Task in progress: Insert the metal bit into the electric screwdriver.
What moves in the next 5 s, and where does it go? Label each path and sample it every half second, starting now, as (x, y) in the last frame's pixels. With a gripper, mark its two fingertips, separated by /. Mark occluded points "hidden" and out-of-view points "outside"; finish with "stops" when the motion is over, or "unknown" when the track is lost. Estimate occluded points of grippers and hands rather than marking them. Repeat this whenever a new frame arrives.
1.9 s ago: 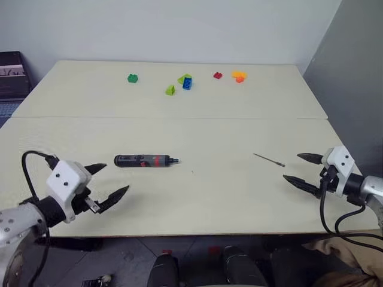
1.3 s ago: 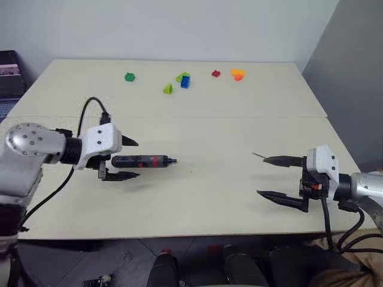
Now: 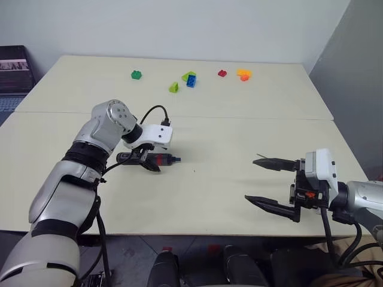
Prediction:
black electric screwdriver: (147, 160) (149, 159) (149, 158) (151, 157) (167, 147) (198, 128) (194, 136) (192, 140) (194, 142) (197, 142) (197, 142)
left gripper: (159, 149)/(161, 172) (166, 150)/(167, 171) (171, 153)/(172, 169) (173, 151)/(173, 167) (187, 136)/(189, 150) (209, 106)/(217, 116) (198, 113)/(208, 120) (191, 119)/(202, 126) (194, 121)/(205, 128) (197, 120)/(209, 127) (198, 120)/(209, 127)
right gripper: (253, 162)/(244, 196) (251, 163)/(242, 197) (251, 164)/(242, 198) (250, 164)/(242, 198) (250, 161)/(242, 195) (251, 150)/(243, 183) (249, 144)/(241, 177) (252, 143)/(245, 175) (273, 134)/(264, 158) (285, 149)/(278, 170) (285, 153)/(278, 171)

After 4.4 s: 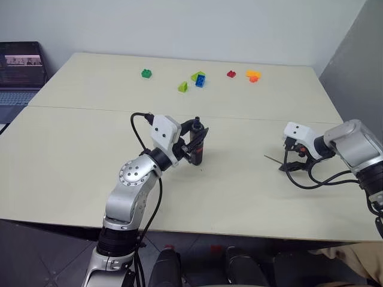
black electric screwdriver: (197, 142) (197, 142) (199, 140) (204, 136) (208, 131) (206, 141) (208, 147) (215, 160) (215, 163) stops
long metal bit: (279, 162) (279, 162) (274, 156) (262, 140) (249, 123) (238, 88) (231, 75) (229, 87) (229, 94) (223, 104) (214, 117)
left gripper: (197, 120)/(209, 127) (198, 120)/(209, 127) (200, 118)/(211, 125) (204, 113)/(215, 119) (208, 108)/(219, 114) (206, 118)/(218, 124) (209, 125)/(220, 133) (222, 138)/(230, 151) (222, 141)/(229, 155) (219, 141)/(226, 155) (218, 141)/(226, 155)
right gripper: (285, 148)/(278, 169) (285, 152)/(278, 171) (279, 150)/(274, 162) (265, 137)/(261, 145) (250, 125)/(249, 128) (237, 92)/(235, 95) (229, 82)/(228, 84) (226, 93)/(225, 96) (226, 100)/(225, 103) (221, 110)/(220, 113) (212, 123)/(211, 126)

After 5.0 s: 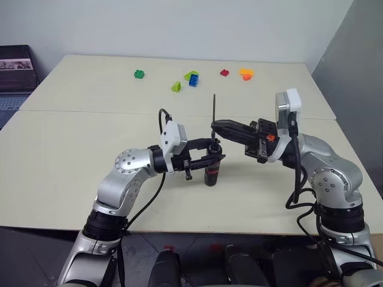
long metal bit: (214, 117) (215, 117) (217, 118) (223, 119) (227, 123) (222, 120) (222, 113) (219, 118) (215, 117) (216, 116) (219, 118)
right gripper: (212, 123)/(211, 126) (214, 122)/(213, 125) (215, 123)/(214, 126) (219, 127)/(217, 130) (220, 129)/(218, 132) (218, 128)/(216, 131) (218, 121)/(217, 124) (217, 125)/(215, 128) stops

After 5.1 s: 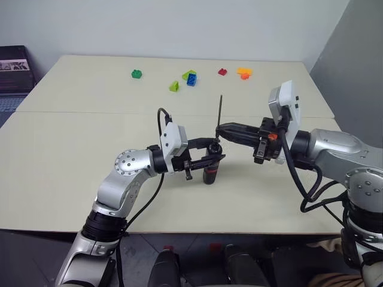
right gripper: (217, 127)/(215, 130) (214, 126)/(213, 129) (213, 126)/(212, 129) (215, 126)/(214, 129) (215, 126)/(214, 129) (214, 126)/(212, 129) (215, 125)/(214, 128) (217, 129)/(216, 132) (218, 130)/(217, 133) (214, 132)/(213, 135) (219, 125)/(208, 145)

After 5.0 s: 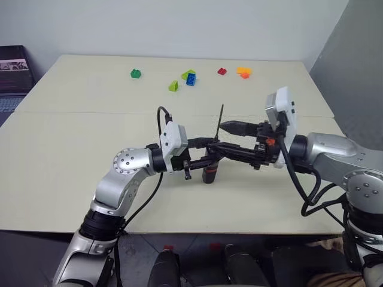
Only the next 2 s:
black electric screwdriver: (212, 161) (181, 121) (180, 134) (183, 139) (181, 137)
long metal bit: (219, 125) (209, 97) (221, 137) (223, 145) (221, 144)
left gripper: (218, 140)/(225, 155) (193, 106)/(199, 119) (199, 130)/(199, 144) (200, 133)/(199, 156) (184, 102)/(183, 128)
right gripper: (219, 125)/(208, 145) (248, 125)/(234, 147) (256, 134)/(244, 161) (257, 134)/(245, 160) (260, 131)/(247, 161)

